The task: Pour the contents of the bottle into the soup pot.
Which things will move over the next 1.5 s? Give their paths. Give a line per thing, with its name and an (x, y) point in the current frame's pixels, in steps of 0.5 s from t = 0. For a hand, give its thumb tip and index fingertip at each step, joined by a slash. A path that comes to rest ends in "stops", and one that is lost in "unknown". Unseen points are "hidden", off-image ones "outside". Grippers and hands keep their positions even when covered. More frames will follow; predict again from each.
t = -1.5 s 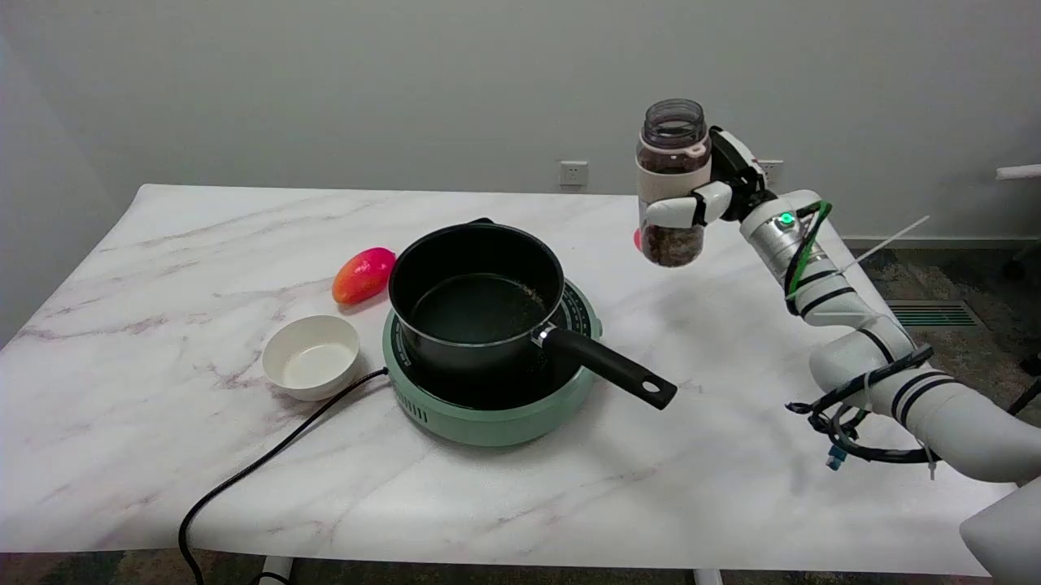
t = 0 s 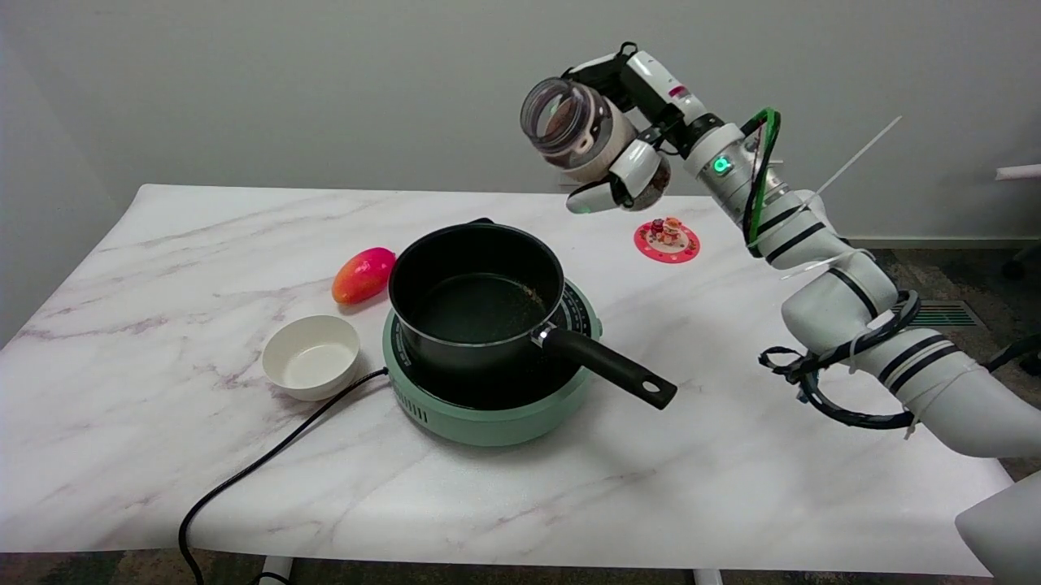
clear bottle with pink sleeve: (595, 143) (567, 184) (555, 186) (550, 182)
five-fingered robot hand: (571, 205)/(556, 98) (561, 245)/(533, 152) (567, 242)/(525, 157) (573, 234)/(522, 153)

